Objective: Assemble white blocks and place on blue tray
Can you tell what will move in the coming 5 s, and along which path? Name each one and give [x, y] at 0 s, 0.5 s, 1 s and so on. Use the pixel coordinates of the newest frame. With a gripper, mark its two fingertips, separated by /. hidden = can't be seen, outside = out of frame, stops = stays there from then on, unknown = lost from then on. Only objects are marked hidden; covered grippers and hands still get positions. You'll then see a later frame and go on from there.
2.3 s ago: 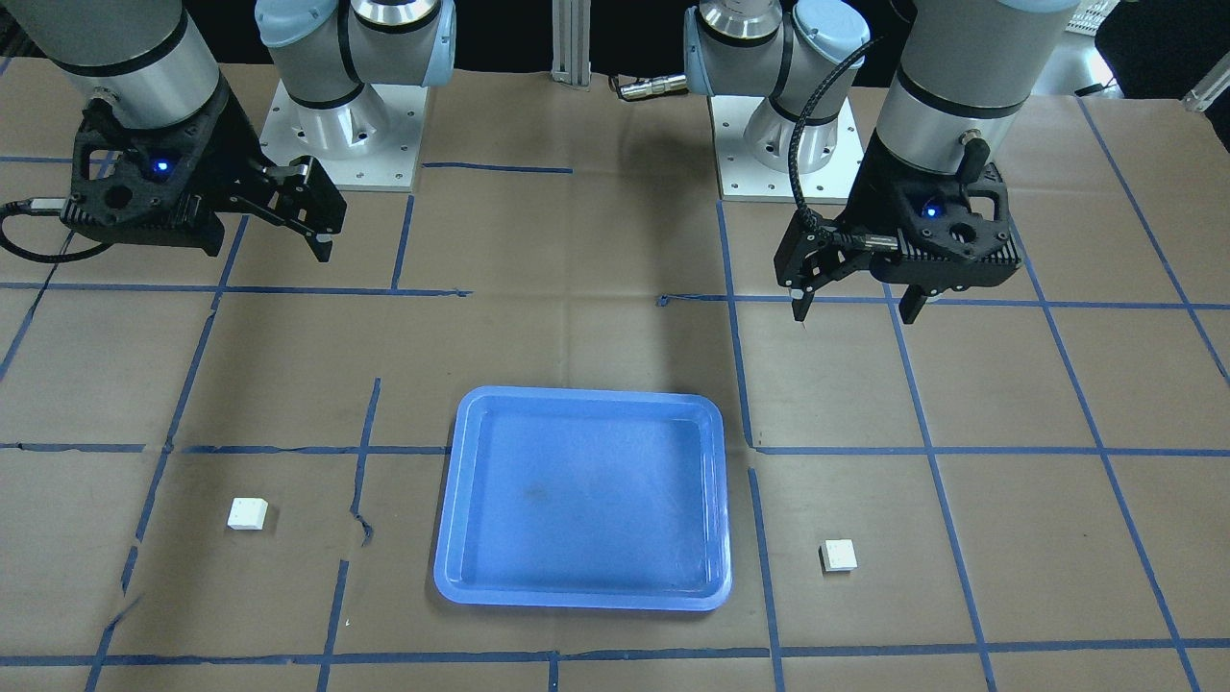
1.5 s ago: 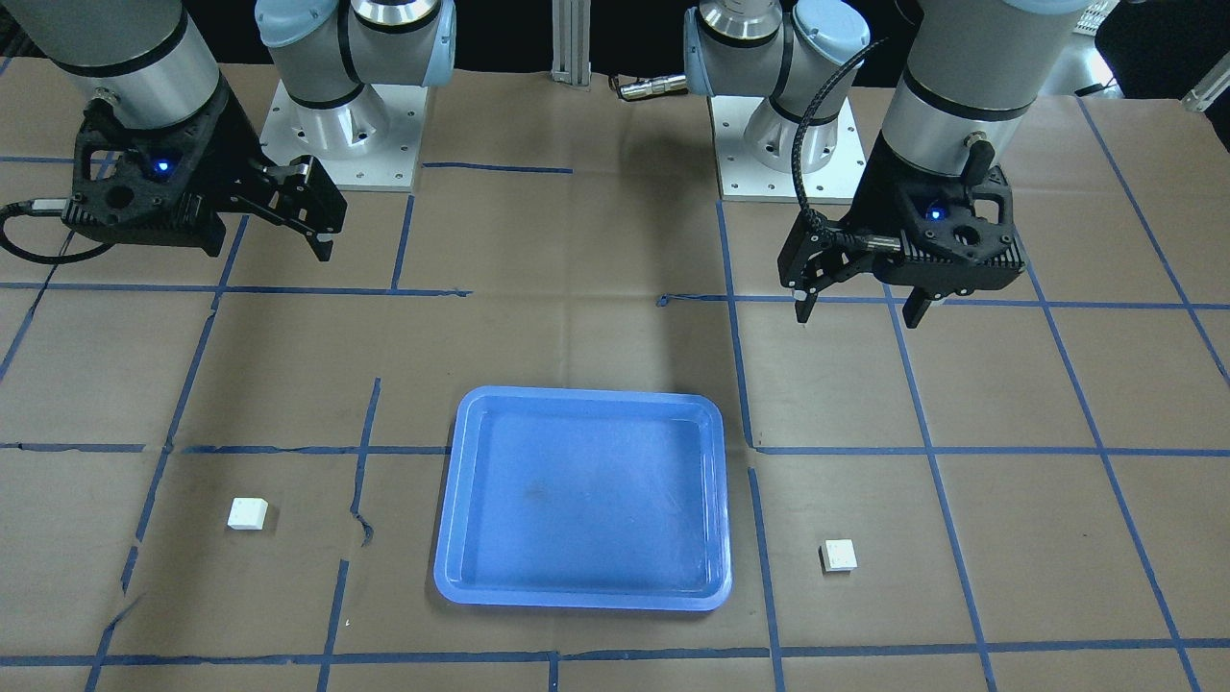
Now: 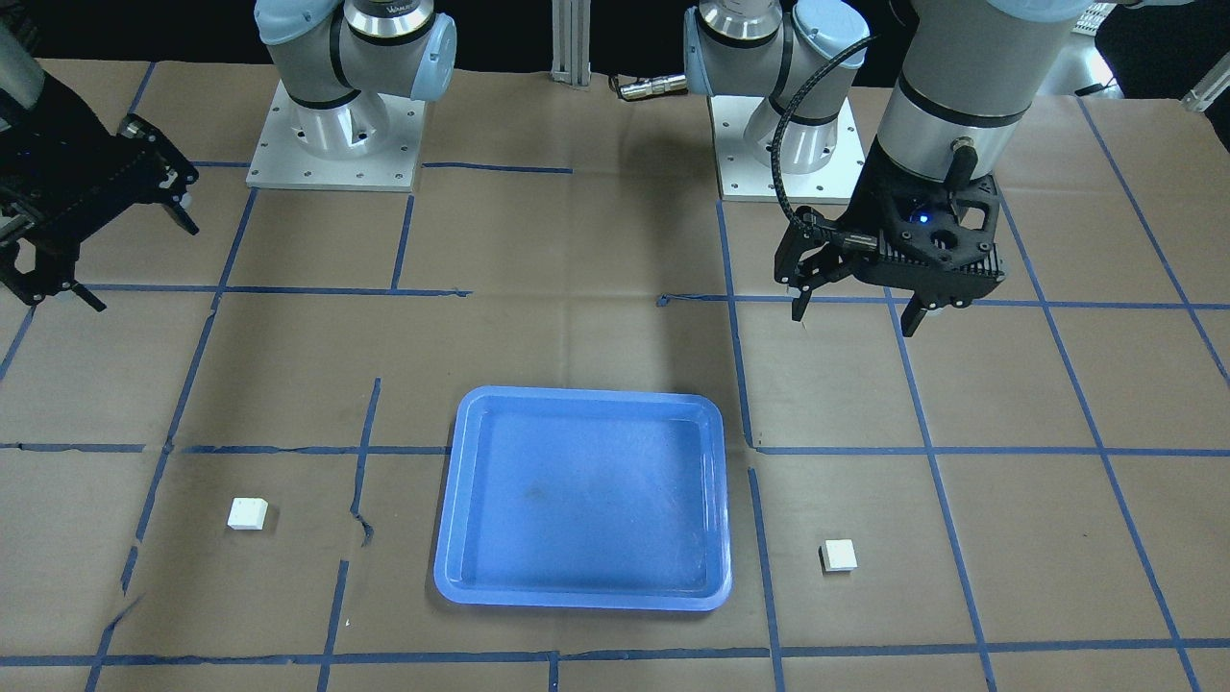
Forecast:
robot's left gripper: [898, 329]/[799, 315] [900, 329]/[800, 315] [909, 331]/[807, 315] [907, 332]/[806, 314] [906, 380]/[813, 340] [910, 461]/[834, 403] [920, 538]/[845, 482] [898, 578]/[824, 533] [860, 569]/[793, 536] [876, 565]/[810, 536] [871, 565]/[815, 541]
robot's right gripper: [192, 233]/[105, 301] [116, 266]/[66, 351] [110, 312]/[90, 398] [131, 372]/[116, 455] [168, 432]/[150, 513] [223, 472]/[196, 548] [251, 476]/[226, 546] [261, 471]/[238, 539] [258, 490]/[244, 532] [252, 502]/[242, 529] [213, 520]/[201, 549]

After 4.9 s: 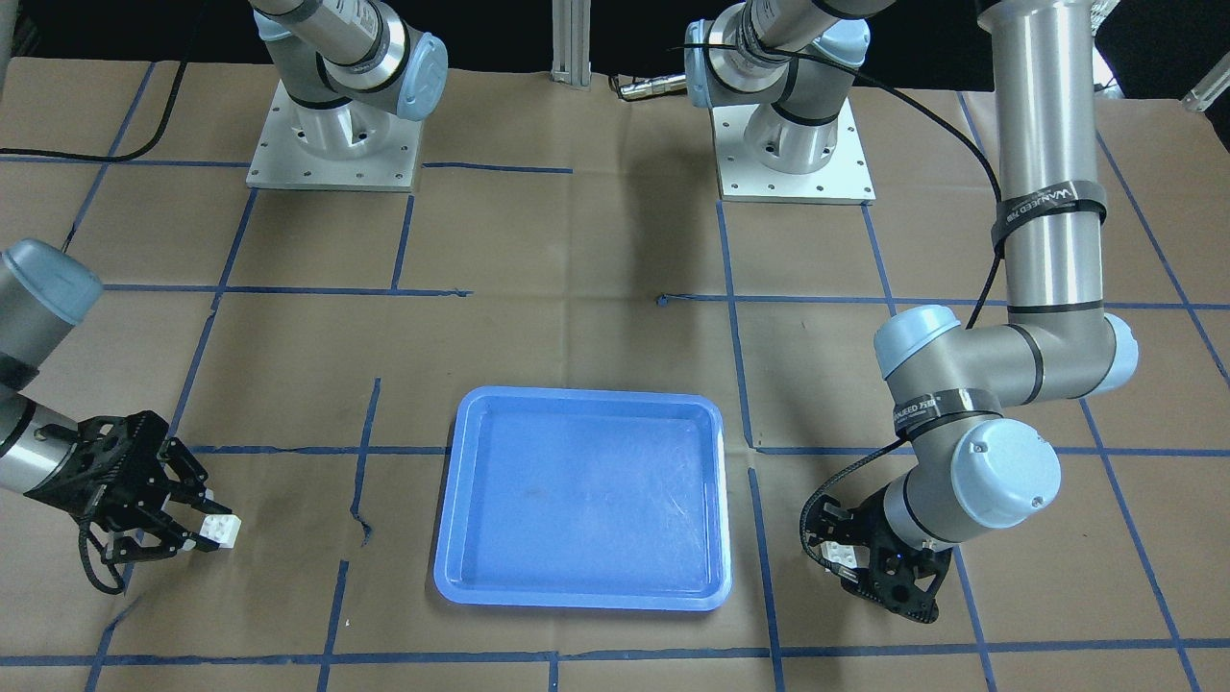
white block: [219, 531] [231, 484] [242, 437] [255, 411] [266, 399] [267, 397] [271, 393] [276, 388] [311, 388] [348, 388] [412, 411]
white block: [838, 556] [813, 551] [789, 546] [714, 512] [635, 477] [605, 470] [588, 463] [579, 456] stops
robot's left gripper: [875, 565]/[812, 539] [855, 560]/[828, 549] [843, 557]/[815, 541] [729, 527]/[715, 499] [630, 483]/[629, 455] [604, 480]/[605, 453] [580, 473]/[583, 440] [580, 488]/[585, 420] [646, 440]/[637, 364] [708, 354]/[680, 276] [800, 328]/[724, 273]
robot's right gripper: [226, 517]/[214, 545] [209, 496]/[197, 526] [247, 431]/[239, 462] [265, 392]/[257, 422] [274, 387]/[266, 417] [274, 385]/[267, 416] [280, 380]/[272, 411] [285, 376]/[277, 407] [303, 367]/[295, 397] [355, 376]/[347, 404] [441, 393]/[435, 420]

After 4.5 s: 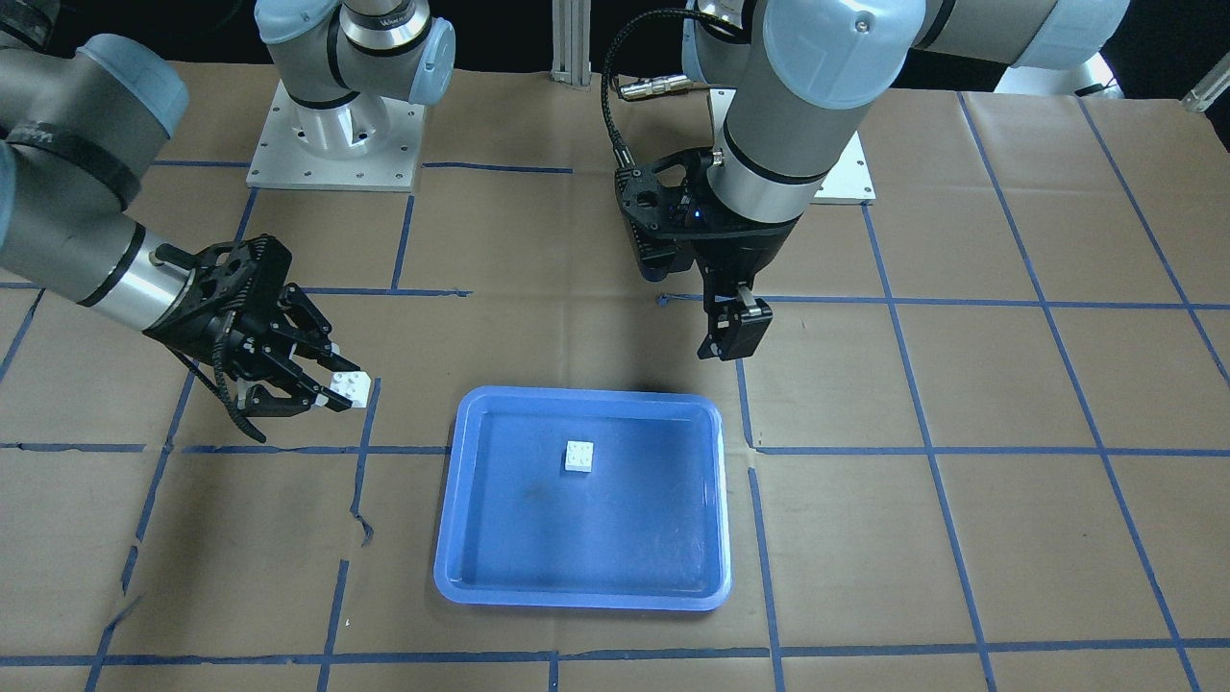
white block: [350, 388] [416, 412] [482, 436] [514, 448] [528, 453] [540, 458] [547, 459] stops
robot's left gripper: [713, 353]/[682, 276] [806, 326]/[728, 272] [894, 294]/[790, 275] [907, 287]/[801, 274] [914, 293]/[807, 293] stops
robot's right gripper: [359, 377]/[352, 406] [446, 395]/[440, 421] [500, 422]/[496, 447] [521, 444]/[517, 468] [535, 448]/[531, 472] [546, 447]/[543, 471] [552, 450]/[549, 474] stops

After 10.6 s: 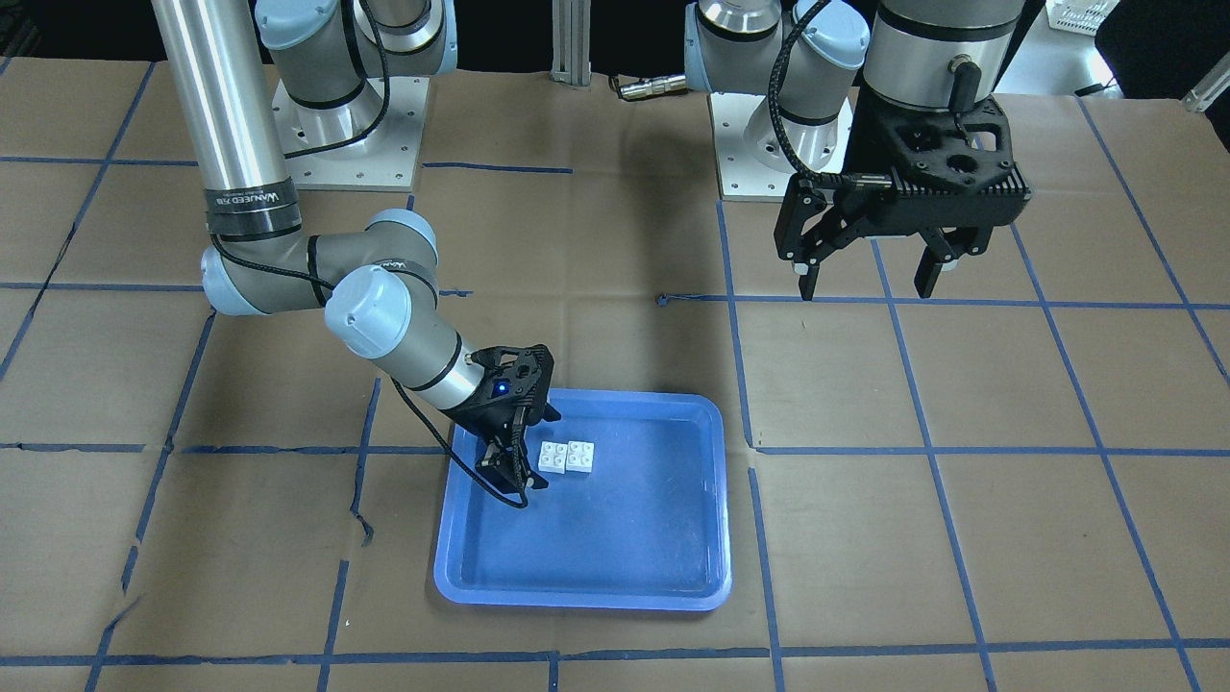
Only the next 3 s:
robot's right gripper: [557, 421]/[544, 483] [552, 421]/[538, 484] [523, 407]/[503, 475] [462, 389]/[422, 459] [395, 341]/[316, 390] [322, 280]/[222, 286] [319, 249]/[219, 239]

